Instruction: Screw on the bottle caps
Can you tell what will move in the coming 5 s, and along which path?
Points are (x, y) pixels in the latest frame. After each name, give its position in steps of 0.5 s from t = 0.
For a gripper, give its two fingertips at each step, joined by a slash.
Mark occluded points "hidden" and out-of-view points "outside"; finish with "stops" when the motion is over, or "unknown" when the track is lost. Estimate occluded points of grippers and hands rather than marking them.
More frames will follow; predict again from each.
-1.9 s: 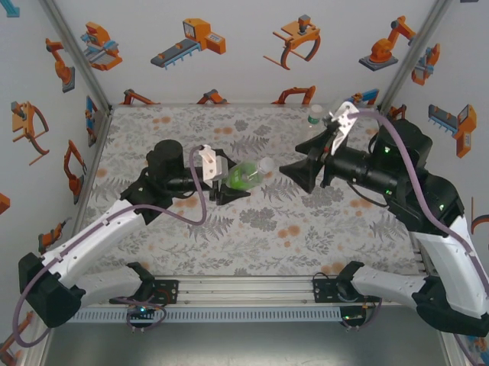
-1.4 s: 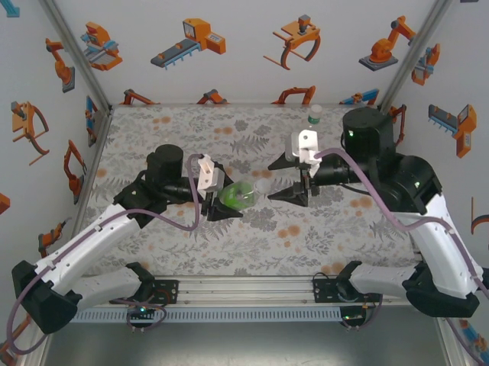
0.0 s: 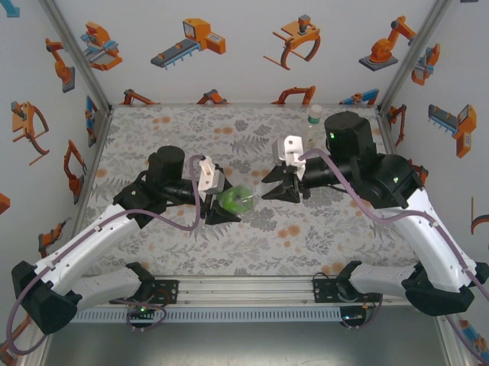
bottle with green label: (239, 199) (239, 194) (238, 187) (238, 185) (239, 191) (237, 197) (237, 198) (237, 198) (238, 192) (238, 186) (239, 183)
translucent white bottle cap: (261, 190) (260, 185) (258, 178) (258, 176) (259, 182) (259, 189) (258, 190) (258, 189) (259, 182) (258, 176) (259, 173)
robot's left gripper: (245, 196)/(242, 214) (242, 190)/(242, 208) (241, 181)/(243, 199) (242, 178)/(245, 195) (243, 185)/(244, 203) (241, 193)/(240, 212) (241, 194)/(240, 212) (241, 194)/(240, 212) (242, 187)/(243, 204) (241, 180)/(244, 197) (244, 178)/(246, 196)
robot's right gripper: (257, 191)/(256, 177) (254, 175)/(258, 166) (261, 159)/(268, 163) (259, 152)/(271, 158) (261, 173)/(268, 154) (259, 195)/(257, 172) (256, 194)/(254, 176) (255, 192)/(253, 178) (256, 171)/(261, 165) (263, 158)/(269, 164) (260, 150)/(272, 154)

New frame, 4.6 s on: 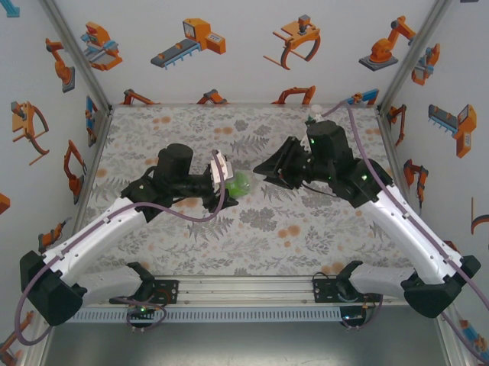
bottle with green label: (238, 185) (240, 184) (241, 191) (239, 203) (238, 206) (238, 206) (238, 204) (239, 198) (240, 191) (240, 186) (240, 184)
translucent white bottle cap: (258, 175) (260, 174) (263, 183) (261, 195) (260, 198) (260, 199) (260, 196) (260, 190) (261, 184) (261, 179) (260, 178)
robot's left gripper: (241, 180)/(244, 196) (245, 180)/(246, 198) (246, 187)/(245, 205) (243, 200)/(240, 218) (243, 202)/(239, 220) (243, 203)/(239, 220) (243, 202)/(240, 219) (245, 193)/(244, 209) (243, 187)/(244, 203) (244, 181)/(246, 198) (244, 179)/(247, 196)
robot's right gripper: (263, 158)/(270, 164) (260, 149)/(272, 150) (261, 189)/(263, 166) (262, 204)/(259, 180) (258, 204)/(255, 186) (256, 202)/(254, 189) (257, 195)/(258, 183) (262, 169)/(268, 169) (265, 163)/(272, 169) stops

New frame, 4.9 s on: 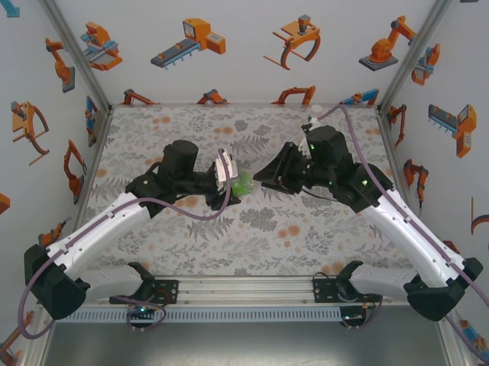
bottle with green label: (240, 184) (240, 184) (241, 185) (240, 184) (247, 176) (258, 160) (267, 140) (269, 140) (275, 138) stops
translucent white bottle cap: (260, 178) (260, 178) (260, 178) (259, 177) (264, 166) (268, 147) (270, 127) (271, 127) (278, 125) stops
robot's left gripper: (244, 179)/(247, 196) (244, 179)/(247, 196) (244, 180)/(246, 197) (243, 180)/(246, 197) (232, 168)/(241, 196) (202, 165)/(220, 182) (179, 168)/(201, 176) (171, 174)/(194, 180) stops
robot's right gripper: (262, 164)/(268, 169) (263, 160)/(271, 166) (262, 159)/(270, 166) (262, 159)/(269, 164) (263, 148)/(272, 152) (264, 128)/(274, 128) (264, 116)/(273, 115) (266, 117)/(274, 115) (272, 115)/(281, 114) (275, 113)/(287, 113) (275, 109)/(288, 108)

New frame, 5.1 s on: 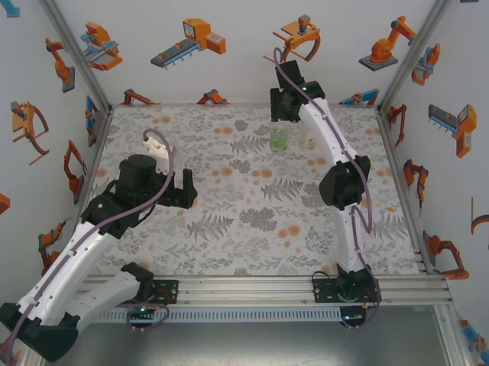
clear unlabelled plastic bottle: (171, 151) (171, 151) (171, 151) (171, 151) (177, 150) (186, 149) (204, 150) (233, 158) (232, 165) (229, 162) (225, 141)
robot's left gripper: (168, 173)/(196, 179) (160, 160)/(188, 161) (153, 141)/(179, 139) (160, 135)/(184, 133) (165, 136)/(181, 134) (171, 129)/(185, 130) (204, 127)/(215, 132) (234, 137)/(238, 150) (235, 149)/(236, 164) (234, 146)/(235, 163) (227, 127)/(233, 152)
robot's right gripper: (276, 107)/(289, 107) (285, 111)/(300, 111) (297, 117)/(313, 117) (300, 119)/(316, 119) (303, 120)/(319, 121) (302, 119)/(318, 119) (274, 140)/(285, 134) (257, 160)/(261, 143) (238, 180)/(235, 162) (234, 182)/(231, 168) (230, 163)/(229, 145)

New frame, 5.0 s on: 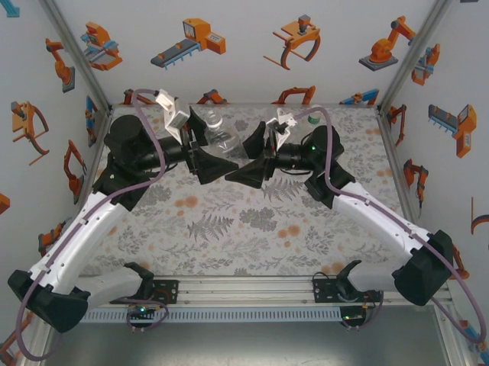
clear unlabelled plastic bottle: (225, 141) (223, 133) (223, 129) (226, 126) (229, 127) (211, 125) (196, 131) (191, 142) (190, 147) stops
robot's left gripper: (227, 128)/(233, 153) (237, 116)/(241, 140) (238, 118)/(241, 135) (241, 114)/(244, 132) (242, 114)/(244, 132) (225, 115)/(231, 131) (205, 123)/(214, 136) (202, 139)/(210, 151) (199, 144)/(208, 156) stops
robot's right gripper: (230, 163)/(229, 146) (224, 155)/(226, 138) (225, 150)/(227, 133) (226, 147)/(229, 131) (228, 148)/(232, 131) (237, 161)/(245, 138) (242, 152)/(257, 142) (245, 138)/(260, 137) (248, 143)/(261, 143) (244, 144)/(256, 144) (245, 148)/(255, 147)

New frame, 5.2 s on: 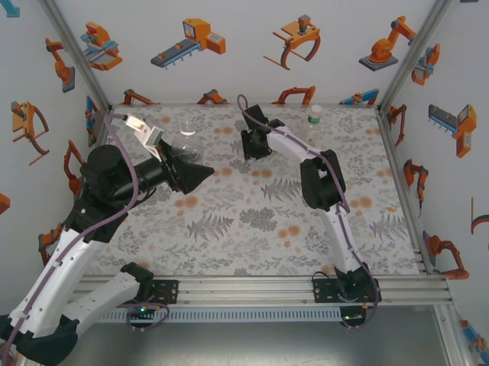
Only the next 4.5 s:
clear unlabelled plastic bottle: (187, 149) (188, 149) (193, 147) (198, 145) (201, 143) stops
robot's left gripper: (196, 145)/(206, 155) (195, 145)/(206, 155) (200, 147)/(211, 155) (205, 145)/(216, 153) (209, 143)/(219, 152) (211, 141)/(221, 148) (213, 140)/(223, 147) (213, 141)/(223, 147) (211, 141)/(221, 148) (209, 141)/(220, 148)
robot's right gripper: (245, 148)/(254, 147) (247, 150)/(254, 149) (253, 165)/(260, 163) (252, 201)/(261, 199) (255, 210)/(264, 209) (255, 214)/(266, 212) (254, 211)/(266, 209) stops

